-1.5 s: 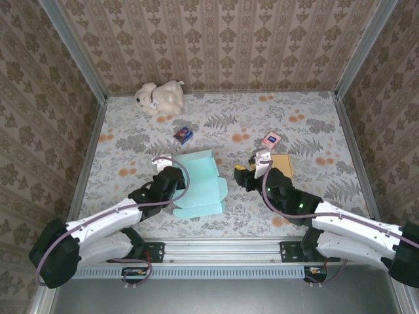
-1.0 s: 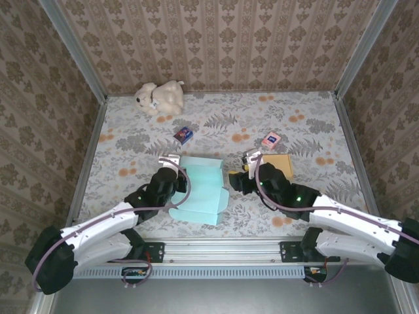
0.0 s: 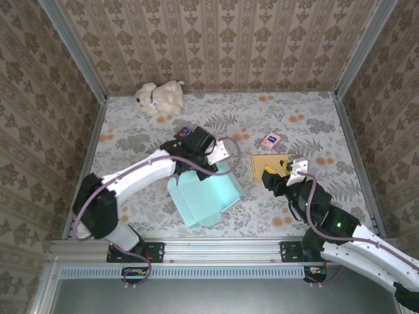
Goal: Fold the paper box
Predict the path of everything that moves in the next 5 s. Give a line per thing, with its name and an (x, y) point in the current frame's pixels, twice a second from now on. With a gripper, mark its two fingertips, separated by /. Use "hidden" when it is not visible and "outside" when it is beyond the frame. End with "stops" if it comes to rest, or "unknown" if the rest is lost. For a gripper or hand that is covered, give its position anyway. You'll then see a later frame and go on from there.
mint green paper box: (205, 192) (203, 190) (201, 189) (198, 188) (200, 184) (201, 181) (202, 179) stops
robot's left gripper: (213, 167)/(213, 168) (200, 177)/(200, 177) (199, 178)/(199, 178) (199, 177)/(199, 178) (202, 173)/(201, 174) (207, 167)/(206, 174) (208, 159)/(208, 167) (203, 140)/(209, 150) (179, 157)/(194, 161) (186, 165)/(198, 168) (189, 169)/(191, 170)
robot's right gripper: (265, 166)/(280, 162) (266, 165)/(281, 162) (264, 166)/(279, 162) (264, 166)/(279, 162) (264, 166)/(279, 162) (264, 166)/(278, 163) (261, 167)/(276, 163) (260, 167)/(275, 164) (250, 173)/(264, 167) (238, 179)/(250, 172) (238, 179)/(250, 171)

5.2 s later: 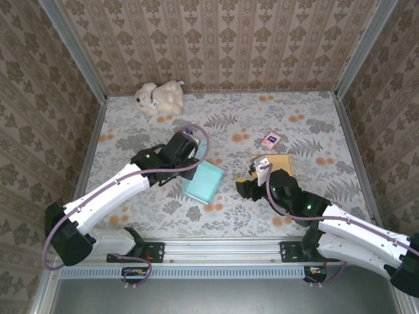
robot's left gripper: (190, 163)/(190, 163) (194, 147)/(194, 147) (191, 155)/(191, 155) (192, 157)/(192, 157) (192, 158)/(192, 158) (192, 159)/(192, 159) (191, 163)/(191, 163) (192, 164)/(192, 164) (192, 164)/(192, 165) (156, 119)/(179, 138) (143, 155)/(163, 142)
robot's right gripper: (237, 179)/(249, 172) (233, 152)/(248, 144) (237, 138)/(249, 125) (229, 150)/(234, 134) (225, 163)/(226, 147) (215, 168)/(214, 157) (216, 167)/(215, 162) (215, 168)/(215, 163) (215, 165)/(215, 165) (216, 168)/(216, 167) (217, 168)/(217, 168)

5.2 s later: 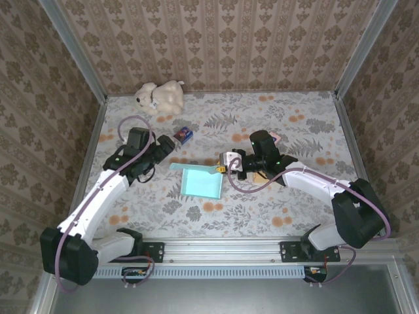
robot's left gripper: (151, 161)/(168, 145) (166, 162)/(179, 148) (178, 165)/(189, 153) (175, 169)/(187, 155) (178, 172)/(189, 159) (166, 168)/(184, 153) (165, 156)/(182, 143) (175, 161)/(191, 149) (183, 164)/(198, 153) (183, 174)/(196, 165) (179, 179)/(192, 169)
robot's right gripper: (217, 168)/(217, 168) (216, 167)/(216, 167) (216, 168)/(216, 168) (215, 166)/(215, 165) (215, 167)/(215, 167) (216, 167)/(216, 167) (216, 168)/(216, 168) (216, 169)/(216, 169) (216, 168)/(216, 168) (216, 173)/(216, 169) (220, 185)/(222, 172)

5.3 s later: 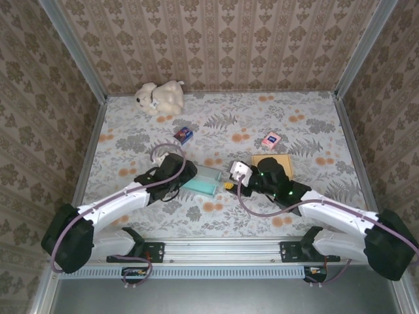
robot's left gripper: (178, 178)/(191, 168) (178, 181)/(191, 171) (177, 184)/(192, 174) (175, 187)/(191, 178) (170, 191)/(188, 181) (161, 187)/(180, 174) (166, 176)/(186, 167) (168, 181)/(189, 174) (171, 183)/(192, 175) (173, 184)/(193, 175) (174, 185)/(194, 175)
robot's right gripper: (225, 182)/(230, 169) (225, 173)/(236, 165) (216, 177)/(229, 171) (210, 182)/(223, 176) stops

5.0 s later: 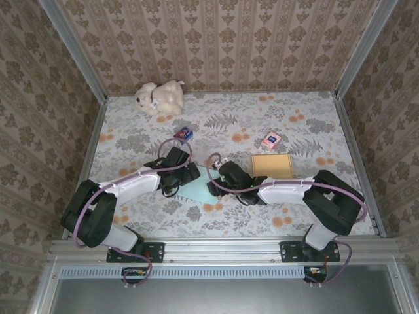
robot's right gripper: (210, 183)/(223, 177) (208, 190)/(221, 185) (205, 199)/(217, 196) (205, 199)/(217, 197) (206, 200)/(216, 198) (207, 201)/(216, 198) (208, 201)/(216, 198) (209, 200)/(217, 196) (209, 199)/(217, 194) stops

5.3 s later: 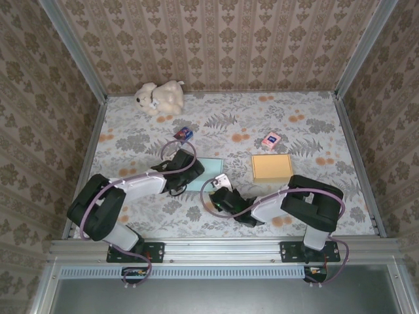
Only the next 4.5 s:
robot's right gripper: (214, 192)/(222, 188) (214, 188)/(224, 184) (210, 184)/(221, 180) (214, 183)/(226, 181) stops

